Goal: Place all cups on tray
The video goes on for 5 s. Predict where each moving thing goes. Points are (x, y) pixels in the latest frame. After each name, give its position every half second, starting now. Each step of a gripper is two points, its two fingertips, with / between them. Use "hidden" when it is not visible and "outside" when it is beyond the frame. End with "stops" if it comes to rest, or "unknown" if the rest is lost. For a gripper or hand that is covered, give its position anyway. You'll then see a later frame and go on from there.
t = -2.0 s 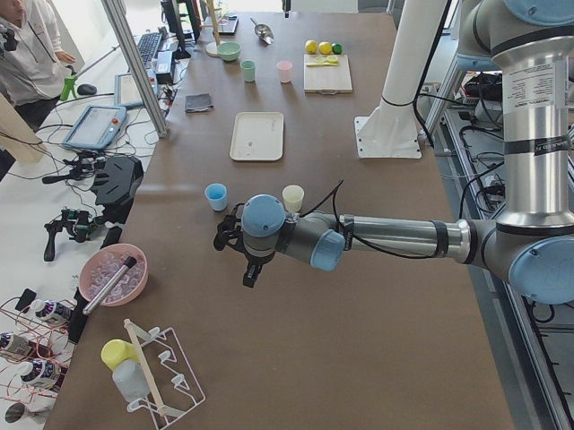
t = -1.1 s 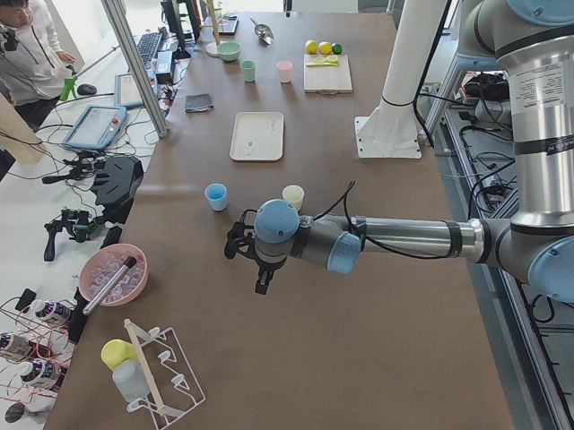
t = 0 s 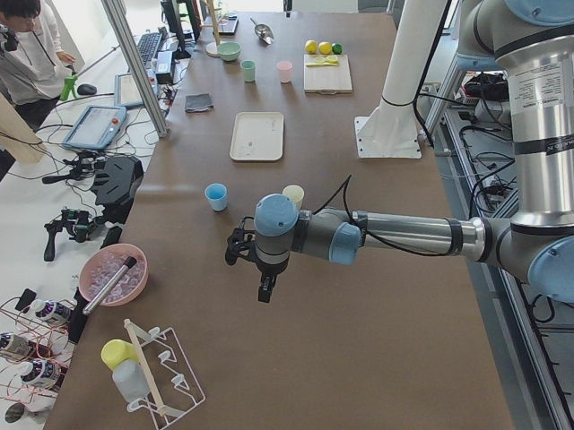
pink cup: (284, 72) (284, 72) (284, 72) (284, 72) (284, 72) (284, 72) (284, 72) (284, 72) (284, 72) (278, 79) (271, 86)
left gripper: (264, 302)/(265, 297) (263, 300)/(264, 294) (263, 291)/(264, 286) (262, 283)/(264, 278) (252, 254)/(254, 249) (256, 233)/(257, 228) (259, 211)/(261, 207) (264, 204)/(266, 200) (274, 197)/(274, 193) (281, 201)/(282, 196) (287, 207)/(288, 200)
right gripper: (287, 18)/(287, 15) (287, 18)/(287, 15) (286, 18)/(286, 16) (286, 19)/(286, 16) (284, 27)/(284, 24) (284, 43)/(284, 40) (283, 59)/(283, 55) (284, 65)/(284, 61) (284, 68)/(284, 64) (278, 75)/(278, 71) (271, 82)/(271, 78)

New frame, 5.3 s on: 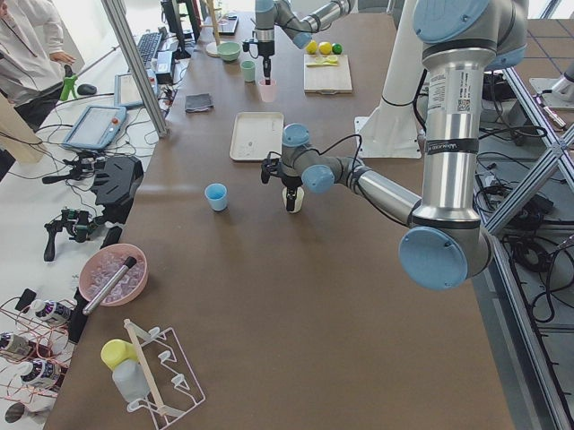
pale yellow cup: (293, 198) (285, 179) (277, 159) (269, 140) (264, 140) stops
pink cup: (267, 90) hidden hidden hidden hidden hidden hidden hidden (271, 111) stops
green cup: (248, 71) (248, 71) (248, 71) (248, 71) (248, 71) (248, 71) (248, 71) (248, 71) (247, 73) (246, 86) (247, 97)
left gripper: (291, 211)/(291, 202) (283, 189)/(284, 181) (275, 167)/(276, 160) (267, 145)/(268, 138) (262, 143)/(262, 138) (255, 146)/(254, 140) (241, 155)/(239, 150) (227, 164)/(224, 160) (214, 176)/(210, 172) (205, 200)/(199, 196) (205, 210)/(197, 206)
right gripper: (267, 86)/(267, 82) (265, 82)/(265, 79) (264, 78)/(264, 75) (262, 75)/(262, 71) (255, 65)/(255, 62) (250, 59)/(249, 55) (249, 62)/(248, 58) (248, 64)/(247, 61) (247, 69)/(246, 65) (247, 82)/(245, 78) (248, 93)/(246, 89)

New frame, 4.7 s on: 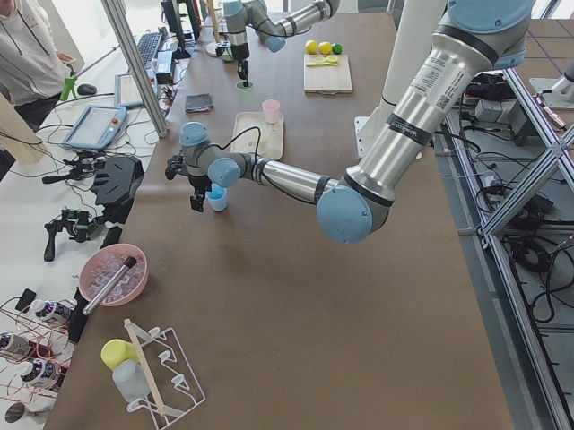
blue cup: (216, 196) (216, 196) (218, 186) (225, 157) (233, 149) (241, 142) (242, 140) hidden hidden (242, 140) (242, 140)
green cup: (245, 92) (248, 102) (250, 110) (248, 114) hidden hidden hidden (248, 115) stops
left gripper: (201, 211)/(194, 208) (209, 209)/(201, 205) (217, 196)/(207, 192) (222, 163)/(214, 161) (230, 154)/(223, 151) (239, 146)/(233, 142) (232, 147)/(228, 144) (218, 180)/(211, 176) (218, 238)/(211, 233) (222, 297)/(215, 293) (222, 295)/(216, 291)
right gripper: (247, 88)/(245, 84) (249, 97)/(248, 93) (250, 102)/(248, 99) (245, 100)/(243, 97) (241, 89)/(240, 85) (238, 77)/(236, 73) (236, 70)/(234, 67) (239, 46)/(238, 43) (246, 28)/(245, 25) (253, 13)/(253, 11) (256, 12)/(256, 9)

